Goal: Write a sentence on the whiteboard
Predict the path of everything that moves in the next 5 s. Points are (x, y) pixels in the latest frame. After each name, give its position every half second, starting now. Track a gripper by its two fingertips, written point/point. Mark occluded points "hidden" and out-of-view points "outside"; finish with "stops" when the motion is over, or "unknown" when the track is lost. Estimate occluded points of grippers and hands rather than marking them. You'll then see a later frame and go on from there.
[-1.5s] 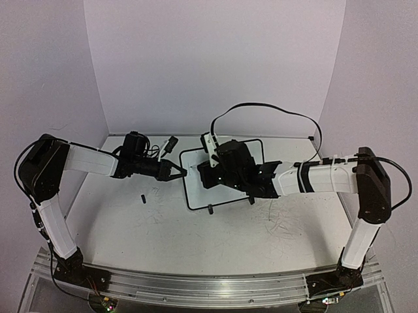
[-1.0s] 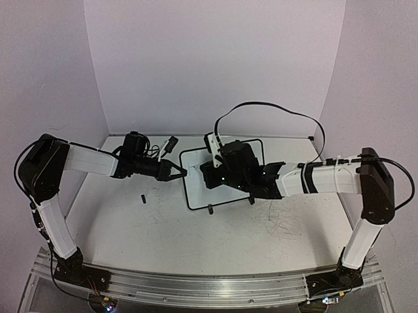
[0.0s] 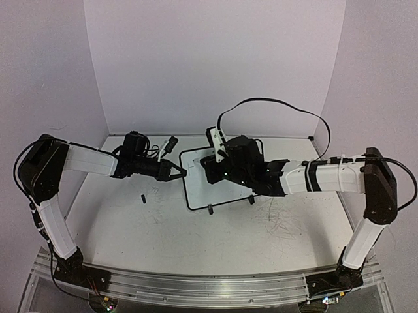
white marker pen: (203, 162) (203, 162) (203, 163) (203, 165) (203, 169) (204, 173) (205, 171) (207, 167) stops
right gripper: (200, 162)/(201, 160) (200, 163)/(201, 160) (199, 163)/(201, 160) (200, 166)/(201, 162) (200, 169)/(201, 166) (201, 175)/(202, 171) (202, 172)/(203, 169) (204, 168)/(205, 165) stops

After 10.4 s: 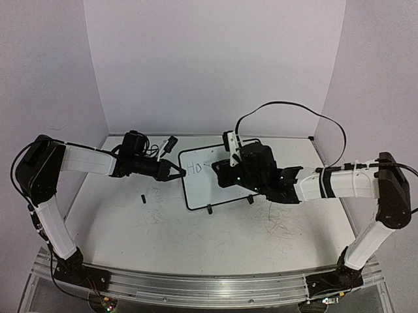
white marker pen: (214, 166) (212, 164) (211, 164) (210, 165) (210, 166) (210, 168) (211, 173) (212, 178) (211, 169) (208, 165) (208, 165)
right gripper: (212, 167)/(212, 164) (209, 165)/(210, 162) (208, 165)/(209, 162) (208, 166)/(208, 162) (207, 166)/(208, 163) (207, 169)/(209, 165) (208, 175)/(209, 171) (209, 180)/(210, 176) (208, 169)/(209, 166) (206, 166)/(207, 162) (206, 166)/(207, 162)

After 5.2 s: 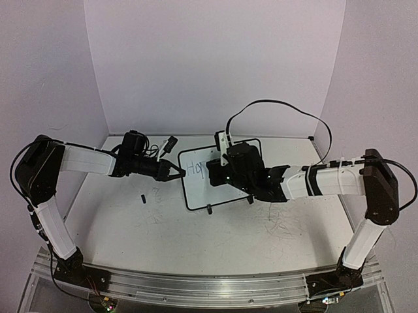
white marker pen: (208, 165) (210, 165) (212, 168) (212, 169) (211, 171) (212, 171) (216, 168) stops
right gripper: (206, 166)/(207, 162) (208, 165)/(208, 162) (209, 168)/(210, 164) (210, 169)/(211, 166) (208, 171)/(209, 168) (209, 172)/(210, 168) (213, 169)/(214, 166) stops

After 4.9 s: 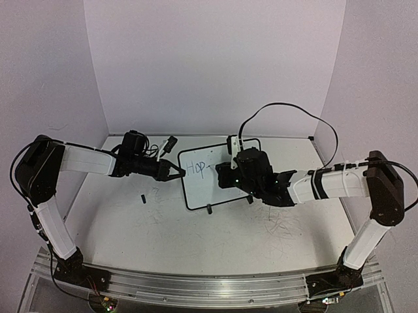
white marker pen: (218, 168) (218, 167) (217, 163) (216, 164) (215, 166) (215, 169) (216, 173) (220, 171) (239, 158) (256, 147) (257, 147)
left gripper: (185, 171)/(185, 175) (185, 171)/(185, 175) (185, 171)/(185, 175) (185, 171)/(185, 175) (185, 171)/(185, 175) (185, 171)/(185, 175) (185, 171)/(185, 175) (185, 171)/(185, 175) (183, 170)/(183, 173) (181, 166)/(180, 170) (177, 153)/(176, 156)
right gripper: (216, 168)/(216, 165) (215, 168)/(216, 164) (214, 164)/(215, 161) (213, 165)/(214, 162) (213, 167)/(214, 163) (212, 170)/(214, 166) (213, 174)/(214, 171) (217, 172)/(218, 168) (236, 159)/(237, 155) (252, 147)/(254, 144) (254, 148)/(255, 145)

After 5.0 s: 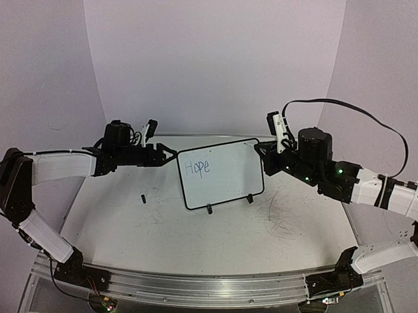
white marker pen: (257, 147) (245, 157) (234, 160) (234, 160) (234, 159) (232, 160) (228, 163) (229, 160) stops
left gripper: (177, 153)/(176, 156) (178, 154)/(178, 157) (180, 156)/(180, 160) (182, 156)/(182, 160) (183, 161)/(183, 165) stops
right gripper: (254, 148)/(255, 145) (242, 158)/(244, 154) (231, 161)/(233, 158) (231, 160)/(232, 156) (231, 160)/(232, 156) (229, 161)/(230, 157) (225, 164)/(226, 160) (227, 160)/(227, 157) stops

